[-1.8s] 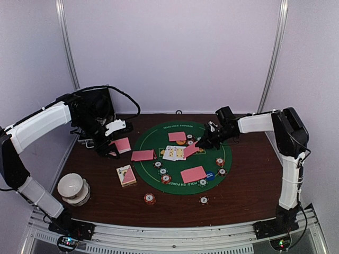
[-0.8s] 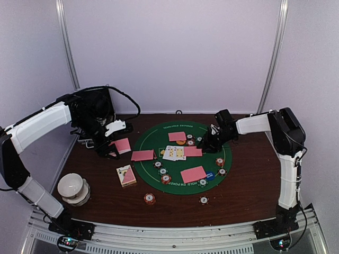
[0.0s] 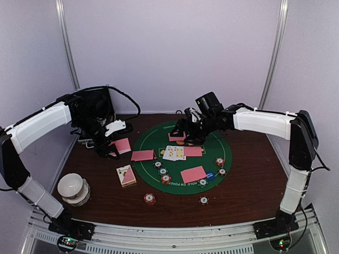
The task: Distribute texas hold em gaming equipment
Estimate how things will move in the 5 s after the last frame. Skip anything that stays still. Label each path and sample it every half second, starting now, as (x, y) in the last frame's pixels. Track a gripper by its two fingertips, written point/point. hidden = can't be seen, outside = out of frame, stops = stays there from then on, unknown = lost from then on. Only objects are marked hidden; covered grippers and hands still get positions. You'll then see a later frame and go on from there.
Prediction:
red-backed playing card: (120, 145) (120, 145) (120, 145) (120, 144) (121, 144) (121, 144) (125, 143) (125, 142) (127, 141) (137, 137) (169, 143)
robot's right gripper: (171, 135)/(184, 142) (139, 144)/(151, 154) (125, 140)/(136, 152) (121, 145)/(132, 156) (120, 142)/(130, 153) (119, 140)/(127, 152) (127, 141)/(133, 151) (130, 138)/(136, 146) (132, 139)/(133, 141) (144, 130)/(144, 130) (176, 135)/(176, 135)

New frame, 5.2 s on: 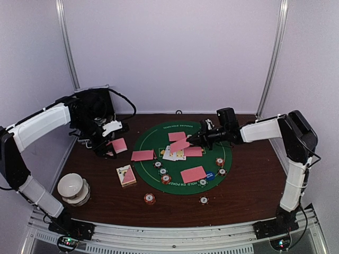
red-backed playing card: (180, 145) (191, 151) (193, 154) stops
deck of red-backed cards: (117, 147) (108, 157) (104, 165) (105, 173) (107, 179) stops
robot's left gripper: (113, 147)/(116, 157) (103, 158)/(106, 168) (101, 164)/(103, 175) (102, 172)/(102, 183) (106, 175)/(106, 187) (107, 168)/(109, 184) (96, 129)/(108, 138) (92, 138)/(105, 141) (89, 147)/(103, 150) (86, 144)/(101, 147) (85, 145)/(101, 149)
robot's right gripper: (187, 141)/(187, 141) (197, 146)/(197, 146) (199, 148)/(204, 151) (198, 128)/(213, 135) (205, 122)/(220, 130) (210, 126)/(227, 132) (251, 108)/(271, 111) (262, 127)/(281, 128) (259, 137)/(277, 139) (254, 139)/(272, 140) (257, 137)/(275, 139)

